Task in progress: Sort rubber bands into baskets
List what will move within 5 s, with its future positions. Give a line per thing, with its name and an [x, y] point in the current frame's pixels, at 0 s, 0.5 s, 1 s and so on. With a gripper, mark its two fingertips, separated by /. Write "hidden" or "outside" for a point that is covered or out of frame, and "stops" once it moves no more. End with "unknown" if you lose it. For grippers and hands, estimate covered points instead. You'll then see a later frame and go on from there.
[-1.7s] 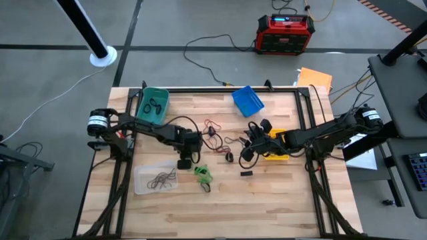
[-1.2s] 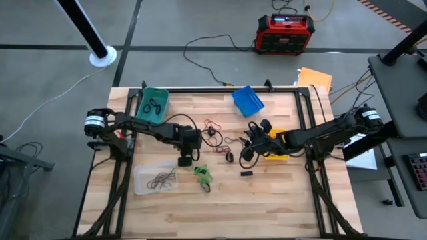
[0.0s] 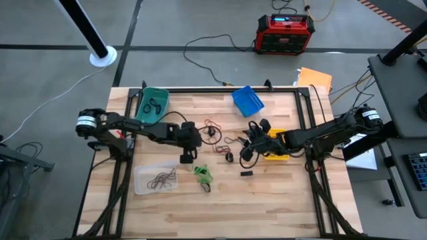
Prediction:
green rubber band: hidden [211, 133] [213, 132] [217, 131] [218, 130] [218, 130] [219, 130] [226, 128] hidden hidden hidden
robot's left gripper: [198, 145]/[198, 145] [213, 132]/[213, 132] [222, 127]/[222, 127] [224, 122]/[224, 122] [223, 123]/[223, 123] [223, 124]/[223, 124] [222, 124]/[223, 126] [215, 118]/[218, 125] [212, 122]/[214, 129] [210, 126]/[213, 133] [210, 127]/[212, 134]
robot's right gripper: [238, 137]/[242, 132] [230, 141]/[233, 135] [229, 144]/[231, 138] [228, 136]/[230, 130] [214, 140]/[217, 132] [214, 136]/[216, 130] [215, 133]/[215, 133] [225, 128]/[225, 128] [242, 100]/[242, 100] [245, 96]/[247, 96] [241, 96]/[245, 94]

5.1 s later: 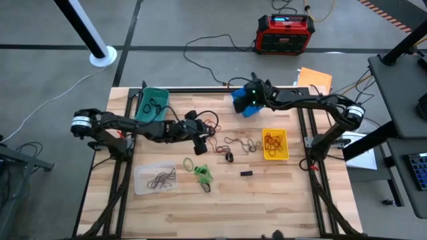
wide black rubber band: [211, 131] [211, 131] [211, 131] hidden hidden hidden hidden hidden hidden [159, 109] [159, 109]
robot's left gripper: [210, 128]/[212, 134] [213, 133]/[214, 139] [213, 132]/[213, 138] [213, 134]/[213, 134] [203, 129]/[203, 129] [167, 107]/[167, 107] [155, 103]/[157, 104] [158, 104]/[164, 108] [186, 116]/[190, 123] [188, 120]/[191, 127] [190, 119]/[193, 125]
robot's right gripper: [236, 101]/[240, 99] [226, 123]/[229, 119] [226, 127]/[229, 122] [227, 128]/[230, 124] [228, 129]/[231, 124] [228, 128]/[231, 124] [228, 128]/[231, 124] [227, 132]/[230, 128] [223, 145]/[226, 140] [218, 150]/[220, 145] [221, 146]/[221, 145]

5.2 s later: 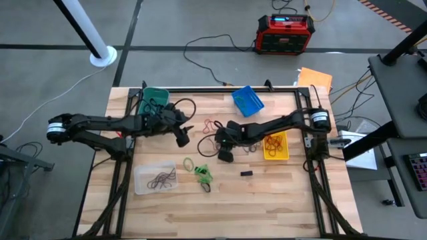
dark red rubber band: [219, 145] [219, 145] [219, 145] [219, 145] [215, 144] [210, 138] [210, 136] [212, 135] [213, 134] stops
robot's left gripper: [190, 119]/[193, 126] [191, 121]/[194, 128] [194, 120]/[197, 127] [194, 121]/[197, 128] [194, 121]/[197, 127] [200, 126]/[202, 133] [200, 125]/[202, 133] [201, 126]/[203, 133] [209, 132]/[210, 139] [213, 129]/[215, 137] [219, 134]/[220, 143]
robot's right gripper: [220, 143]/[220, 143] [222, 138]/[222, 138] [218, 145]/[219, 141] [219, 146]/[219, 145] [215, 142]/[215, 142] [209, 133]/[209, 133] [221, 117]/[221, 117] [217, 123]/[217, 123] stops

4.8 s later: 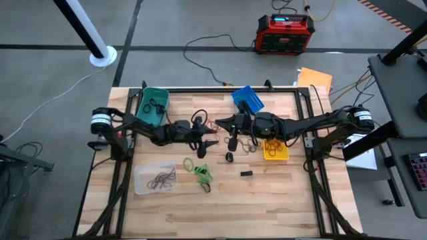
dark red rubber band: [216, 131] [215, 131] [215, 134] [216, 142] [211, 147] [207, 149] [205, 147] [204, 142] [209, 136] [220, 135] [219, 136]
robot's left gripper: [218, 133]/[219, 142] [219, 133]/[220, 141] [215, 141]/[215, 141] [216, 147]/[216, 147] [209, 148]/[209, 148] [208, 147]/[208, 147] [206, 149]/[206, 149] [198, 149]/[198, 149] [196, 138]/[196, 138] [205, 134]/[206, 138] [211, 134]/[212, 140]
robot's right gripper: [216, 121]/[216, 121] [216, 121]/[216, 121] [220, 116]/[220, 116] [224, 122]/[224, 122] [218, 140]/[218, 139] [206, 149]/[207, 141] [206, 141]/[206, 141] [217, 130]/[217, 130] [230, 124]/[230, 124] [224, 130]/[224, 130] [222, 130]/[222, 130]

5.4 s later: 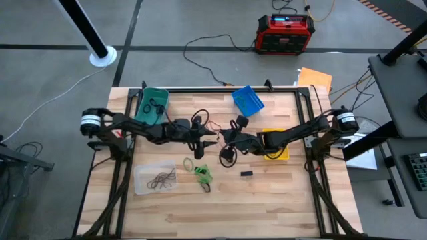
dark red rubber band: [219, 137] [219, 138] [221, 138] [217, 145] [212, 153] [213, 152] [213, 150] [213, 151] [213, 151] [214, 152] [216, 153]
robot's left gripper: [216, 135]/[217, 142] [219, 135]/[220, 141] [219, 143]/[218, 144] [215, 144]/[215, 144] [216, 147]/[215, 147] stops
robot's right gripper: [220, 131]/[220, 131] [220, 131]/[220, 131] [222, 131]/[222, 130] [220, 140]/[223, 132] [215, 147]/[216, 141] [214, 146]/[214, 145] [214, 143]/[214, 143] [214, 141]/[214, 141] [214, 147]/[214, 142] [215, 147]/[215, 147] [216, 140]/[216, 140]

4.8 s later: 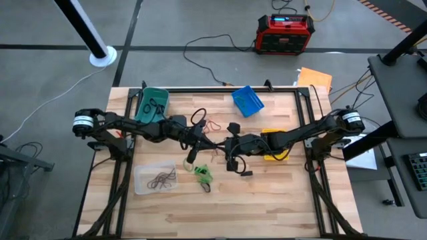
dark red rubber band: [215, 153] [218, 155] [214, 149] [214, 150] [215, 151] [216, 153] [216, 154] [214, 157] [214, 159] [216, 162] [218, 161]
robot's left gripper: [216, 148]/[216, 148] [215, 148]/[215, 148] [217, 146]/[217, 146] [217, 147]/[217, 148] [216, 149]/[216, 150] [216, 150]/[216, 150] [216, 154]/[216, 154] [215, 158]/[215, 159] [214, 161]/[214, 161] [216, 159]/[215, 159] [216, 157]/[216, 157]
robot's right gripper: [215, 145]/[215, 145] [215, 139]/[215, 139] [215, 146]/[215, 142] [214, 147]/[215, 143] [214, 145]/[214, 145] [214, 137]/[214, 137] [213, 148]/[214, 145] [214, 162]/[213, 154] [214, 159]/[212, 153] [213, 158]/[213, 156] [212, 151]/[212, 151]

